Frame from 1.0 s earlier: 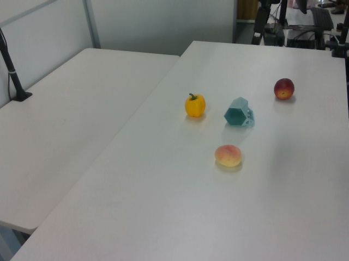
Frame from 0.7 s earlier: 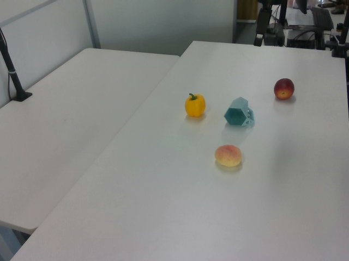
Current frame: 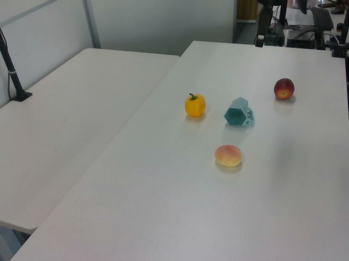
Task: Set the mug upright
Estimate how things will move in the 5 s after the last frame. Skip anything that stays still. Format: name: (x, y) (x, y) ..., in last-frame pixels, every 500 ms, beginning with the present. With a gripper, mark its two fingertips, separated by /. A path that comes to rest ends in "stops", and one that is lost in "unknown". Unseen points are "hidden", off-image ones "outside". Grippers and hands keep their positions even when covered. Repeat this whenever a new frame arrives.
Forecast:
gripper: (262, 39)/(259, 47) (263, 38)/(260, 46) (264, 38)/(261, 45) (264, 38)/(261, 45) (265, 36)/(262, 43) (269, 37)/(266, 45) (263, 49)/(259, 65) (243, 73)/(235, 92) (237, 94)/(230, 114) (238, 96)/(232, 117) (244, 100)/(241, 117)

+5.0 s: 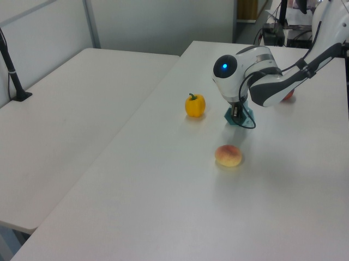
teal hexagonal mug: (239, 113) (242, 111) (240, 106) (237, 102) (236, 104) (238, 109) (241, 115) stops
gripper: (244, 100)/(241, 118) (243, 104)/(243, 105) (242, 98)/(242, 98) (240, 96)/(240, 96) (236, 100)/(236, 100) (238, 105)/(238, 105) (241, 114)/(241, 114) (242, 115)/(242, 115) (245, 91)/(248, 89) (263, 43)/(268, 38) (287, 22)/(283, 24)

